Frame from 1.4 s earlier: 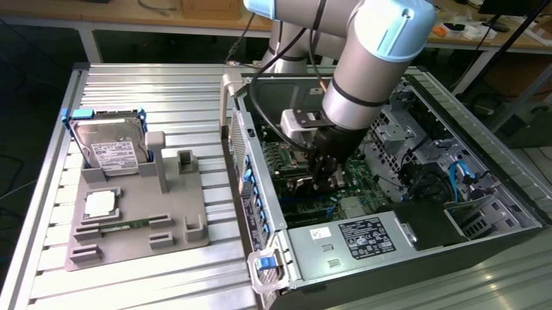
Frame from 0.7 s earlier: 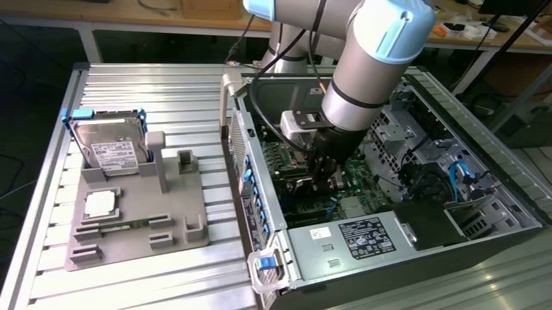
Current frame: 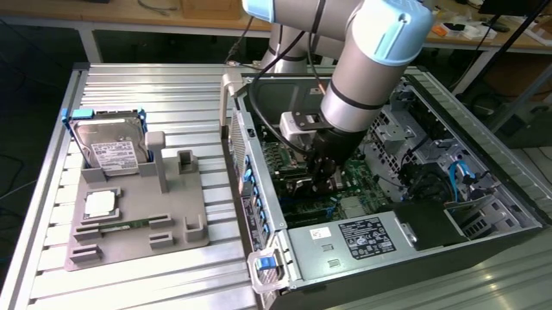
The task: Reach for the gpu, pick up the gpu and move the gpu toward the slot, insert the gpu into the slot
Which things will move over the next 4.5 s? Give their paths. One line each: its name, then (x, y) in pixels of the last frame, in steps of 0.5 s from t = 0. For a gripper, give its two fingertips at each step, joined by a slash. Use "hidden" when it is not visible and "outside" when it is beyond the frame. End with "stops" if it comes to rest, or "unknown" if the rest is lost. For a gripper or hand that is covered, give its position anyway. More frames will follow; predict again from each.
gripper: (307, 183)/(310, 191) (306, 184)/(309, 192) (305, 185)/(308, 193) (304, 186)/(307, 194) (303, 186)/(306, 194) (304, 183)/(308, 193) (307, 177)/(311, 188) (310, 173)/(313, 180) (312, 175)/(312, 175) (312, 175)/(312, 175)

